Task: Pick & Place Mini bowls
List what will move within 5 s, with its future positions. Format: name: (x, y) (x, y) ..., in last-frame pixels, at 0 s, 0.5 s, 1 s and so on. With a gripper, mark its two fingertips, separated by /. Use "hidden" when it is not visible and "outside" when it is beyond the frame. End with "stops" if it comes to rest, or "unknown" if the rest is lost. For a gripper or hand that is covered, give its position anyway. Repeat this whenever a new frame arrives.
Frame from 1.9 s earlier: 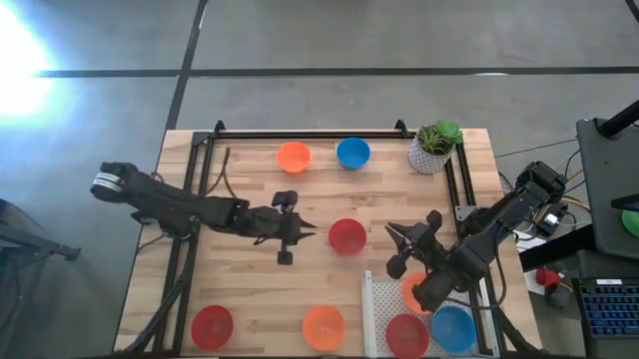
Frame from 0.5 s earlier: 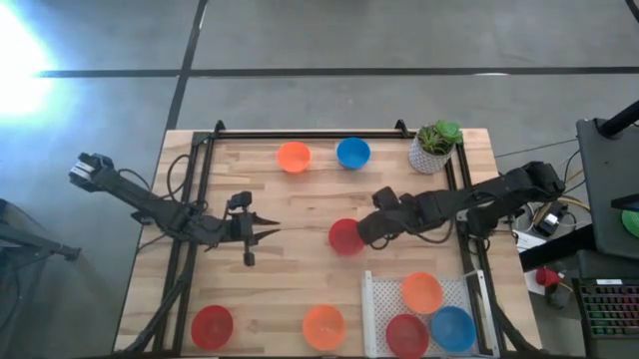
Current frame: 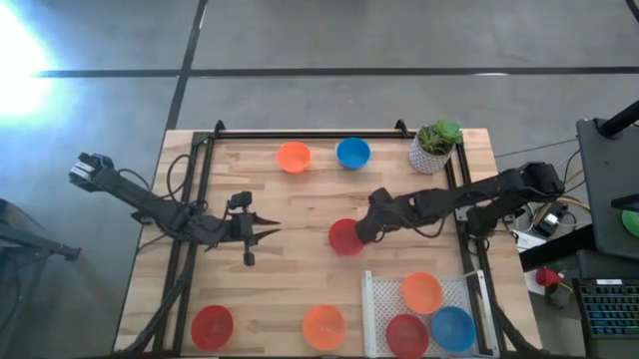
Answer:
red mini bowl: (347, 236) (345, 237) (342, 240) (340, 241) (340, 240) (340, 239) (340, 232) (340, 226) (366, 238) (396, 268) (412, 307)
robot's right gripper: (363, 222)/(369, 218) (355, 234)/(361, 229) (350, 230)/(352, 228) (353, 228)/(353, 228) (352, 230)/(355, 227) (350, 235)/(353, 232) (347, 229)/(348, 229) (348, 213)/(348, 213) (371, 216)/(371, 216) (401, 255)/(401, 255) (422, 296)/(422, 296)

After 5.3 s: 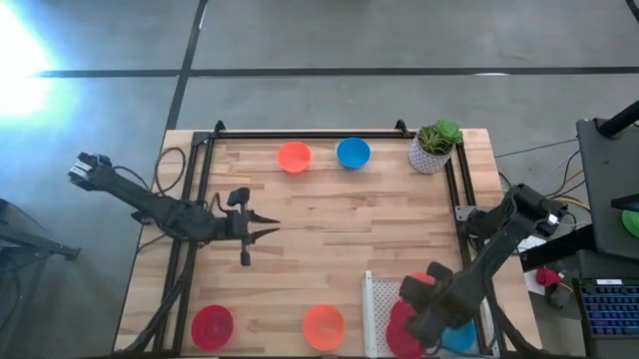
red mini bowl: (412, 320) (407, 327) (403, 328) stops
robot's left gripper: (279, 223)/(279, 228) (267, 206)/(268, 211) stops
robot's right gripper: (419, 301)/(419, 301) (411, 308)/(411, 308) (408, 310)/(408, 310) (407, 314)/(409, 308) (408, 313)/(411, 306) (408, 306)/(410, 301) stops

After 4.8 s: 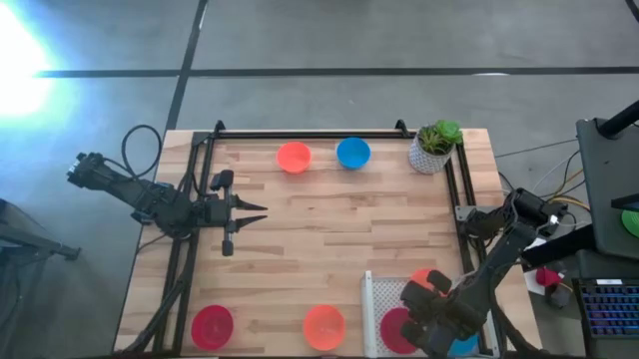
robot's left gripper: (267, 210)/(267, 215) (267, 210)/(267, 215) (267, 210)/(267, 215) (267, 210)/(267, 215) (267, 210)/(267, 216) (267, 210)/(267, 215) (267, 210)/(267, 216) (279, 234)/(278, 239) (291, 261)/(290, 266) (306, 289)/(305, 294) (318, 300)/(317, 305)
robot's right gripper: (410, 307)/(412, 303) (403, 312)/(405, 309) (401, 313)/(402, 309) (401, 312)/(403, 308) (416, 288)/(418, 285) (426, 302)/(428, 299) (426, 302)/(428, 299) (413, 283)/(415, 279) (410, 283)/(411, 279) stops

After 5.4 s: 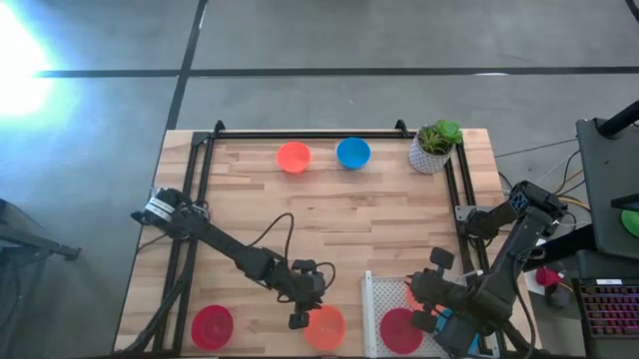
orange mini bowl: (323, 327) (322, 326) (318, 323) (316, 327) (318, 318) (334, 273) (352, 215) (352, 220) (351, 225) stops
robot's left gripper: (320, 303)/(320, 308) (319, 305)/(319, 309) (316, 306)/(316, 310) (318, 308)/(318, 309) (320, 298)/(320, 298) (332, 253)/(332, 253) (344, 202)/(344, 202) (343, 209)/(343, 209) stops

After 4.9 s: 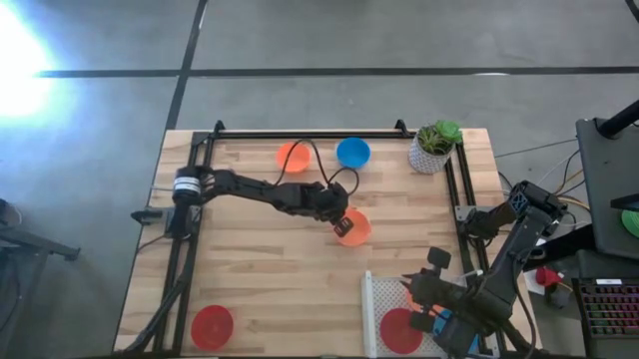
robot's left gripper: (341, 209)/(343, 212) (336, 203)/(338, 207) (320, 231)/(321, 236) (301, 257)/(301, 263) (283, 243)/(283, 249) stops
robot's right gripper: (402, 280)/(403, 276) (393, 264)/(395, 260) (388, 228)/(391, 225) (381, 211)/(383, 209) (377, 210)/(380, 208) (373, 210)/(376, 208) (367, 205)/(369, 203) (370, 219)/(372, 217) (367, 219)/(369, 217) (367, 221)/(369, 220) (363, 223)/(365, 221)

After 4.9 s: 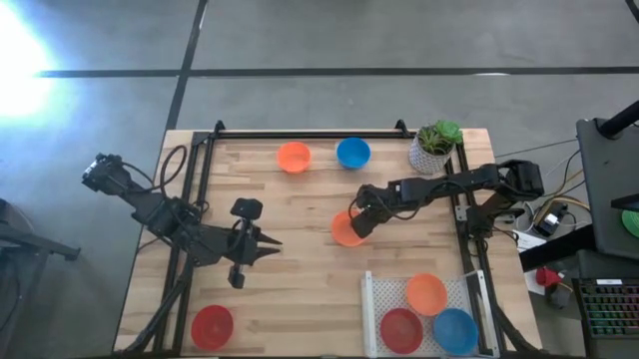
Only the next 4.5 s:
orange mini bowl: (349, 227) (361, 224) (372, 221) (396, 248) (416, 278) (424, 293) stops
robot's left gripper: (281, 243)/(280, 249) (280, 242)/(278, 248) (279, 242)/(278, 248) (278, 241)/(277, 246) (276, 239)/(275, 244) (270, 233)/(269, 239) stops
robot's right gripper: (363, 222)/(366, 220) (363, 224)/(364, 223) (374, 213)/(374, 213) (417, 238)/(417, 238) (426, 266)/(426, 266) (436, 276)/(436, 276) (436, 276)/(436, 276) (436, 277)/(437, 276) (434, 279)/(438, 273) (433, 272)/(435, 270)

